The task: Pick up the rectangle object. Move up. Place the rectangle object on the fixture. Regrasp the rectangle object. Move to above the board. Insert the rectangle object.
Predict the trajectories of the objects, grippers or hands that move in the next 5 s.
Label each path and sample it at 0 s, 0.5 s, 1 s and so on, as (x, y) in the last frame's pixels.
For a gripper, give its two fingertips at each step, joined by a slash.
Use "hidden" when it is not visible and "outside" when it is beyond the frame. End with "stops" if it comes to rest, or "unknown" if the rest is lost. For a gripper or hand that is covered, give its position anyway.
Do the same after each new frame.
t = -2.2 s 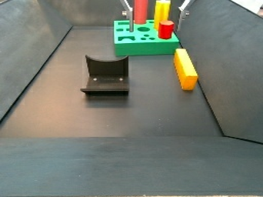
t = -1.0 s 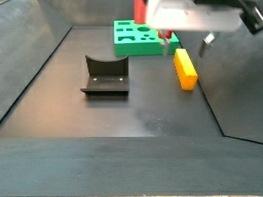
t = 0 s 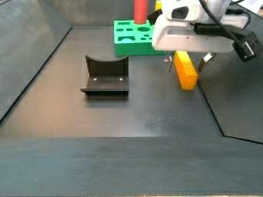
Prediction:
yellow rectangular block: (185, 69) (185, 69) (182, 69) (181, 68) (182, 67) (184, 58) (188, 44) (192, 28) (191, 16) (174, 19) (160, 21)
gripper: (169, 71)/(197, 71) (170, 81)/(197, 81) (176, 81)/(189, 81) (178, 80)/(191, 81) (176, 80)/(188, 80) (180, 69)/(193, 70) (184, 55)/(197, 56) (189, 38)/(204, 38) (185, 27)/(201, 28) (168, 30)/(182, 32) (151, 32)/(166, 34)

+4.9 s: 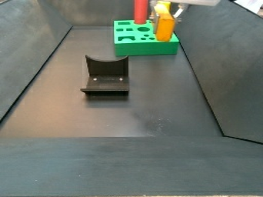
yellow rectangular block: (163, 21) (148, 19) (135, 18) (119, 18) (110, 26) (106, 38) (106, 47) (106, 55) (106, 59) stops
gripper: (154, 32)/(169, 33) (140, 33)/(155, 34) (125, 28)/(142, 28) (110, 26)/(127, 25) (96, 26)/(113, 26) (100, 54)/(114, 53) (100, 75)/(113, 75) (99, 78)/(112, 78) (88, 69)/(119, 70) (83, 47)/(117, 48) (80, 18)/(115, 18)

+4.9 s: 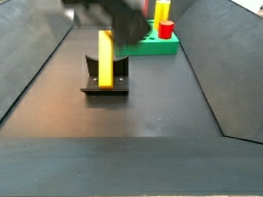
yellow rectangular block: (106, 59) (106, 59) (106, 59) (106, 59) (106, 59) (106, 59) (106, 59) (106, 59) (106, 59) (106, 59) (112, 46)
gripper: (80, 25)/(115, 25) outside outside outside outside outside outside (88, 5)/(122, 1) (92, 32)/(123, 28) (93, 50)/(122, 48) (104, 38)/(117, 37)

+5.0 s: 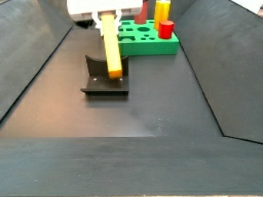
yellow rectangular block: (112, 46) (117, 27) (120, 7) hidden hidden hidden hidden hidden hidden (131, 1) (131, 1)
gripper: (104, 38)/(117, 37) (107, 14)/(121, 13) outside outside outside outside outside outside outside outside outside

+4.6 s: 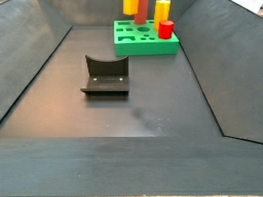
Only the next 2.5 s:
yellow rectangular block: (131, 1) (131, 1) (132, 1) (131, 3) (128, 5) (126, 5)

